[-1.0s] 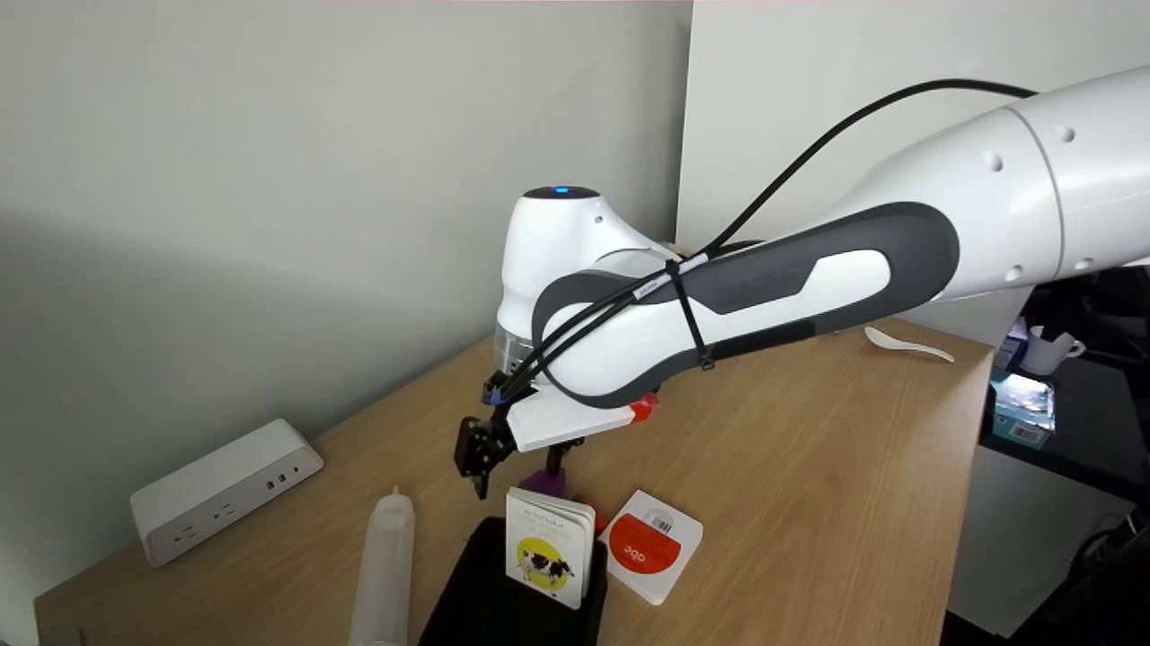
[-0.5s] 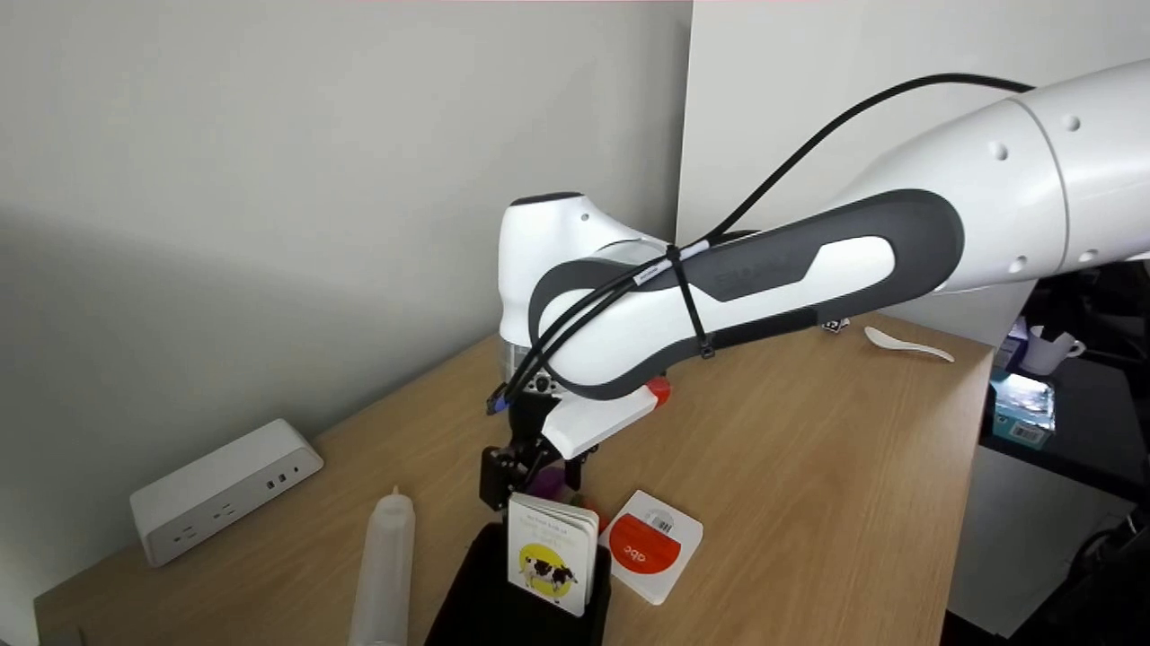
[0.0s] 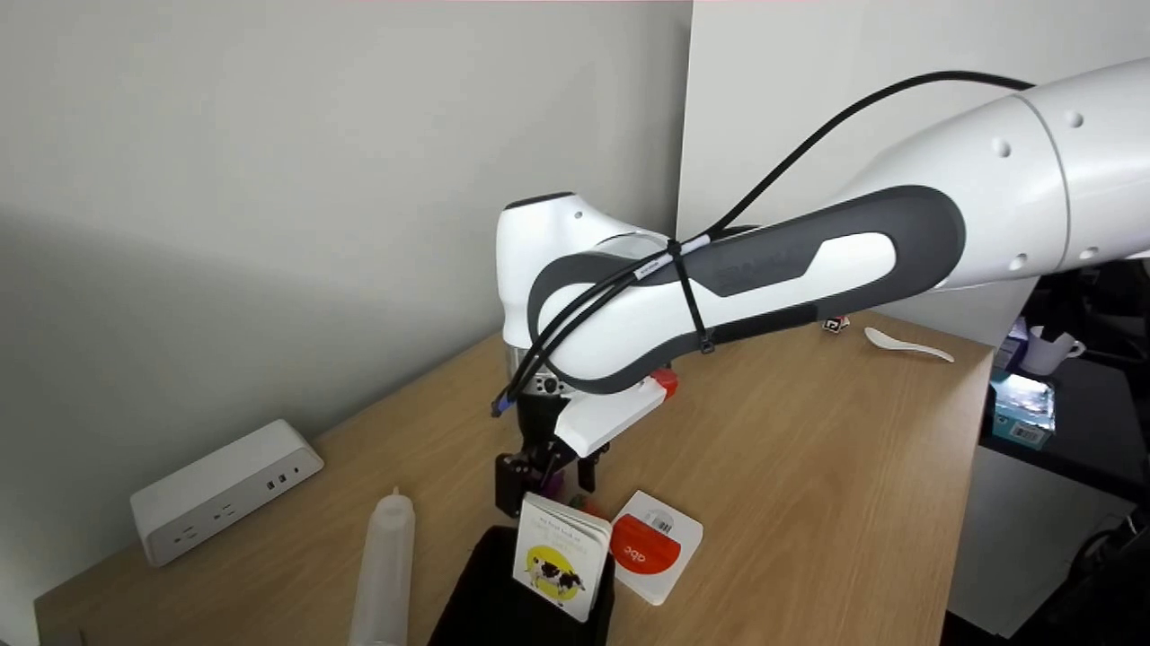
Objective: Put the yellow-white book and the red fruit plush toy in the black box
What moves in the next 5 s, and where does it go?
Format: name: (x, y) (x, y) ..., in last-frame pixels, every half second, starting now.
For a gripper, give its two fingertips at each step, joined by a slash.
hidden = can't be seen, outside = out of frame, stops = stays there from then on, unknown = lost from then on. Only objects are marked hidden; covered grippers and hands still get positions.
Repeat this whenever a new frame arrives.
yellow-white book: (561, 558) (583, 560) (605, 563) (610, 563) (603, 563) stops
black box: (521, 607) (533, 606) (545, 605) (548, 605) (548, 605) (548, 605) (543, 602) (541, 600) stops
red strawberry plush toy: (579, 517) hidden hidden hidden hidden hidden hidden hidden hidden (546, 481) (523, 460)
purple plush toy: (541, 486) (541, 486) (541, 486) (541, 486) (541, 486) (541, 486) (541, 486) hidden hidden hidden (543, 445)
gripper: (584, 490)/(533, 532) (622, 488)/(577, 536) (636, 483)/(594, 534) (634, 478)/(595, 531) (614, 473)/(581, 526) (600, 472)/(567, 524) (590, 485)/(566, 523) (583, 491)/(566, 517) (578, 488)/(560, 514) (550, 464)/(530, 490) (526, 436)/(505, 465)

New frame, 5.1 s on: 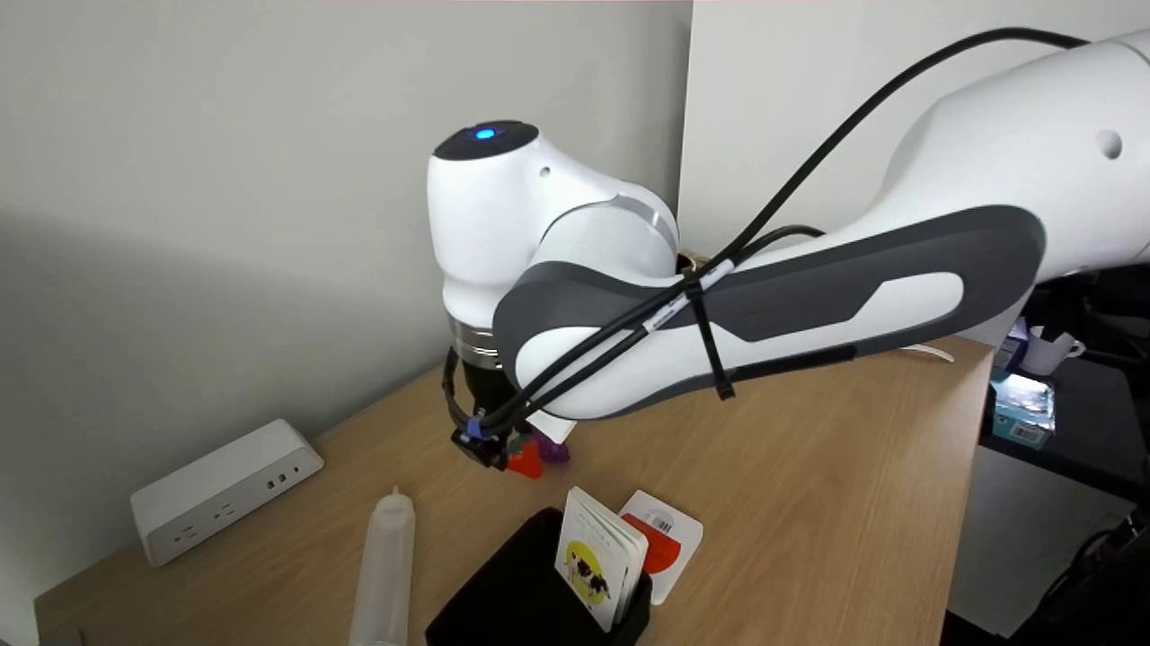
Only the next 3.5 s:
yellow-white book: (598, 558) (598, 558) (598, 558) (598, 558) (598, 558) (602, 559) (614, 557) (626, 545)
black box: (535, 596) (535, 596) (535, 596) (535, 596) (535, 596) (538, 597) (548, 598) (567, 593)
red strawberry plush toy: (519, 458) (506, 461) (482, 477) (472, 512) (494, 573) (552, 592) (592, 587) (590, 617)
white and red abc book: (649, 545) (649, 545) (649, 545) (649, 545) (649, 545) (650, 545) (656, 541) (671, 532)
gripper: (522, 435)/(500, 464) (507, 436)/(485, 465) (483, 451)/(461, 482) (462, 476)/(438, 512) (485, 545)/(456, 589) (554, 564)/(530, 606) (587, 555)/(568, 595) (607, 540)/(577, 617)

